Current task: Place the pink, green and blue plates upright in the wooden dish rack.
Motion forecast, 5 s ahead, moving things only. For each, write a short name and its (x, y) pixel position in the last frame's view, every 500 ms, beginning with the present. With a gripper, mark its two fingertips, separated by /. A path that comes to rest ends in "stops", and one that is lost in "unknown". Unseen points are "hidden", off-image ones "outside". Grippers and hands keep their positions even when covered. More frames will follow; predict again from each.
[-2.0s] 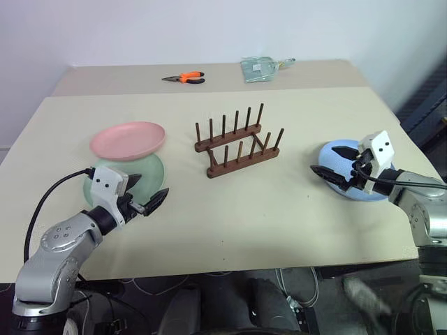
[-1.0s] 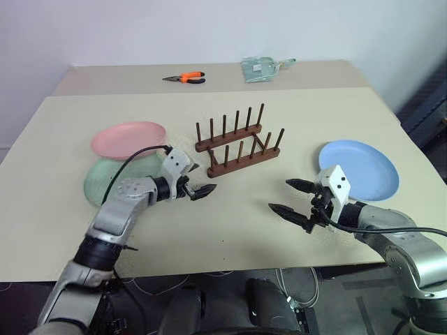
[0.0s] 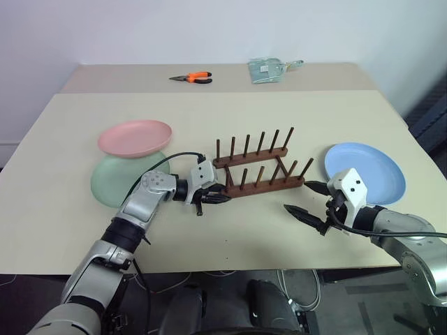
wooden dish rack: (261, 166) (262, 169) (262, 172) (260, 172) (258, 162) (256, 150) stops
pink plate: (130, 139) (130, 139) (130, 139) (130, 139) (130, 139) (130, 139) (133, 137) (138, 134) (166, 86) (256, 70) (267, 63)
left gripper: (231, 198)/(226, 187) (230, 201)/(225, 188) (224, 203)/(220, 183) (227, 211)/(224, 203) (226, 190)/(219, 185) (213, 169)/(198, 160) (108, 133)/(99, 130) (111, 140)/(107, 142) (135, 103)/(129, 105) (206, 74)/(201, 76) (166, 38)/(156, 37)
right gripper: (284, 205)/(303, 183) (285, 205)/(305, 183) (294, 208)/(314, 188) (292, 207)/(299, 201) (284, 193)/(291, 185) (274, 191)/(285, 174) (257, 192)/(267, 165) (253, 190)/(264, 162) (252, 166)/(261, 130) (232, 132)/(236, 103) (255, 111)/(254, 104)

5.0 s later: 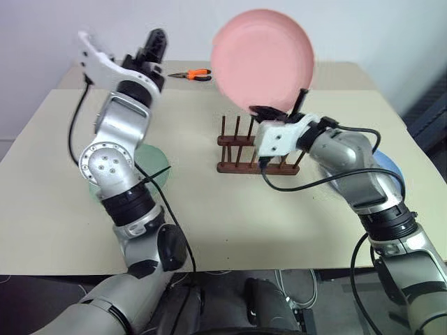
pink plate: (263, 63) (322, 61) (315, 93) (309, 93) (295, 126) (298, 127) stops
green plate: (127, 178) (127, 178) (127, 178) (127, 178) (127, 178) (127, 178) (137, 170) (182, 83) (213, 88) (240, 36) (263, 89)
left gripper: (163, 31)/(154, 30) (198, 139)/(178, 129) (210, 161)/(193, 148) (211, 164)/(193, 151) (210, 167)/(188, 151) (85, 151)/(68, 162) (107, 178)/(103, 181) (138, 87)/(134, 91) (168, 82)/(163, 85) (79, 85)/(64, 99) (173, 140)/(156, 137)
right gripper: (251, 115)/(249, 107) (322, 54)/(325, 53) (316, 82)/(320, 81) (313, 79)/(317, 77) (302, 85)/(307, 83) (275, 88)/(308, 45) (224, 185)/(235, 144) (212, 161)/(223, 118) (218, 137)/(216, 130) (235, 71)/(250, 67) (256, 89)/(263, 89)

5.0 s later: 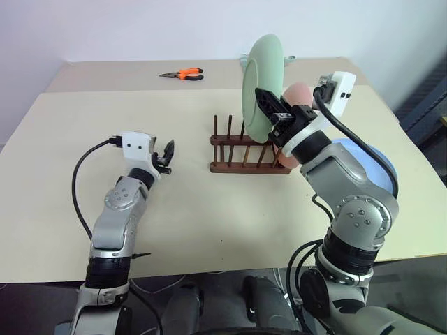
green plate: (263, 89) (266, 101) (262, 124) stops
blue plate: (360, 171) (360, 171) (360, 171) (360, 171) (360, 171) (366, 163) (298, 70) (228, 44) (223, 91) (227, 114) (229, 123)
left gripper: (173, 140)/(156, 137) (201, 152)/(186, 145) (215, 172)/(203, 161) (230, 180)/(217, 168) (237, 182)/(224, 170) (234, 181)/(222, 169) (228, 180)/(216, 168) (221, 179)/(208, 167) (209, 177)/(196, 165) (209, 177)/(196, 165) (209, 180)/(197, 168)
right gripper: (256, 89)/(263, 89) (258, 98)/(265, 98) (245, 105)/(272, 105) (301, 106)/(332, 69) (332, 194)/(358, 175) (338, 179)/(344, 171) (288, 67)/(294, 64) (223, 5)/(228, 4) (217, 66)/(221, 65) (221, 85)/(226, 83) (243, 75)/(267, 60)

